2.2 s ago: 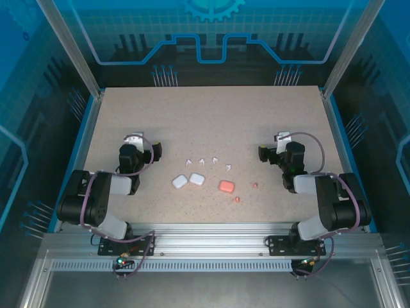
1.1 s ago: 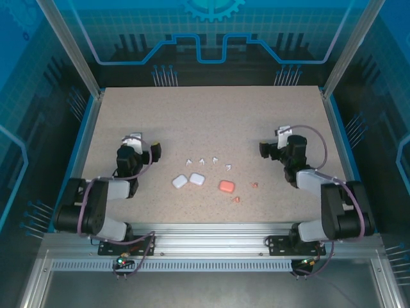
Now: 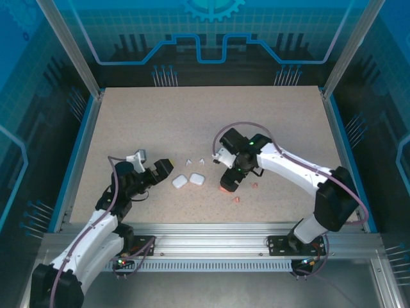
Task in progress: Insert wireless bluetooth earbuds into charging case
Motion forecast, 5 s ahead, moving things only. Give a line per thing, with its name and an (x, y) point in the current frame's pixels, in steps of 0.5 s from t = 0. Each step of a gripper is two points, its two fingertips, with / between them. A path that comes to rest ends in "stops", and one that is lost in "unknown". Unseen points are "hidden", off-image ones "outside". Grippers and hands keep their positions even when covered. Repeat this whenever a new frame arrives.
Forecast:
pink charging case: (226, 186) (226, 186) hidden hidden hidden hidden (219, 171) (220, 171) (221, 171) hidden hidden
robot's left gripper: (160, 170)/(173, 163) (153, 174)/(167, 166) (151, 175)/(166, 166) (151, 174)/(166, 166) (151, 172)/(166, 165) (170, 169)/(180, 164) (199, 170)/(206, 168) (215, 174)/(221, 174) (219, 173)/(223, 173) (216, 169)/(221, 170) (216, 171)/(222, 172)
robot's right gripper: (228, 184)/(240, 168) (227, 192)/(234, 175) (228, 194)/(233, 179) (227, 194)/(231, 181) (227, 192)/(230, 183) (224, 177)/(228, 168) (221, 175)/(225, 165) stops

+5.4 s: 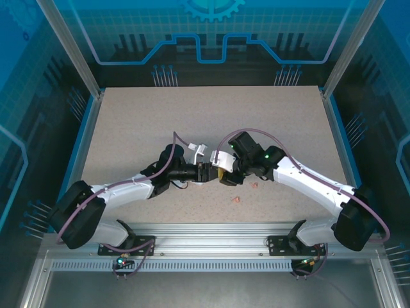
pink charging case: hidden (222, 171) (218, 166) (217, 167) (217, 169) (216, 171) stops
robot's left gripper: (219, 172)/(223, 172) (220, 172)/(222, 172) (211, 164)/(213, 166) (211, 166)/(212, 170) (212, 168)/(213, 171) (210, 166)/(213, 177) (211, 167)/(214, 179) (213, 170)/(214, 179) (213, 173)/(214, 178) stops
robot's right gripper: (222, 177)/(225, 168) (223, 179)/(227, 166) (229, 177)/(239, 153) (226, 178)/(232, 153) (221, 176)/(223, 163) (221, 174)/(221, 169) (220, 174)/(220, 170) (219, 174)/(219, 169) (219, 179)/(219, 168) (222, 178)/(225, 157) (219, 176)/(223, 157)

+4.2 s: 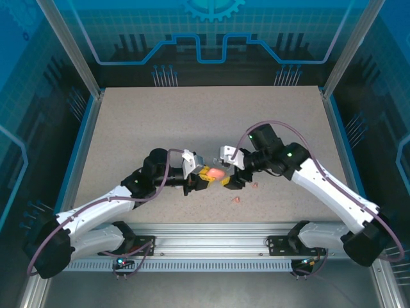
robot's right gripper: (221, 181)/(223, 162) (220, 177)/(224, 156) (220, 175)/(224, 156) (222, 170)/(228, 152) (227, 166)/(235, 146) (251, 160)/(271, 156) (255, 184)/(268, 187) (254, 183)/(262, 186) (255, 184)/(261, 186) stops

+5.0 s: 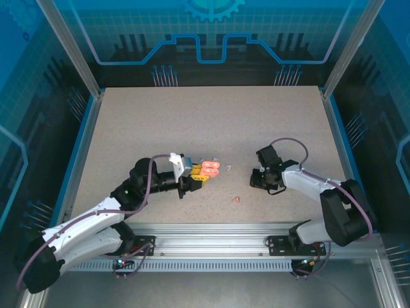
pink charging case: (209, 169) (212, 168) (215, 168) (218, 167) (218, 167) (218, 167) (218, 168) (218, 168) (218, 168) (217, 167) (210, 164)
robot's left gripper: (206, 171)/(208, 176) (207, 174)/(209, 178) (210, 174)/(212, 178) (215, 169)/(217, 173) (215, 170)/(216, 174) (215, 171)/(217, 175) (215, 172)/(217, 175) (215, 172)/(217, 176) (215, 172)/(217, 176) (215, 170)/(217, 174) (208, 166)/(209, 170)
robot's right gripper: (255, 182)/(259, 184) (251, 169)/(255, 168) (243, 161)/(246, 158) (235, 161)/(237, 156) (229, 165)/(231, 159) (229, 166)/(230, 160) (229, 166)/(230, 161) (228, 169)/(228, 163) (225, 172)/(225, 164) (226, 174)/(232, 152) (238, 179)/(255, 166)

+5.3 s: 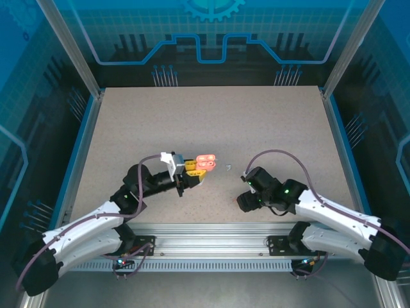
pink earbud: (236, 200) hidden hidden hidden hidden hidden hidden (234, 164) (221, 164) hidden hidden
robot's left gripper: (203, 165)/(205, 169) (202, 165)/(204, 170) (203, 166)/(204, 170) (203, 166)/(204, 170) (203, 167)/(204, 171) (203, 167)/(204, 171) (204, 167)/(206, 172) (209, 168)/(211, 172) stops
robot's right gripper: (242, 200)/(257, 194) (237, 203)/(248, 201) (235, 199)/(243, 198) (235, 198)/(242, 198) (235, 199)/(241, 198) (234, 198)/(238, 197) (239, 181)/(242, 180) (240, 163)/(244, 160) (222, 159)/(225, 155) (213, 163)/(216, 158) (211, 162)/(214, 158)

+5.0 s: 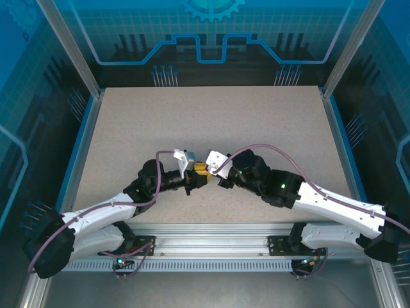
robot's right gripper: (211, 163)/(214, 158) (211, 165)/(214, 160) (209, 168)/(214, 159) (217, 154)/(228, 140) (220, 161)/(236, 143) (218, 158)/(234, 141) (214, 159)/(231, 142) (221, 153)/(240, 136) (219, 160)/(231, 152) (213, 162)/(219, 156) (220, 163)/(227, 152)

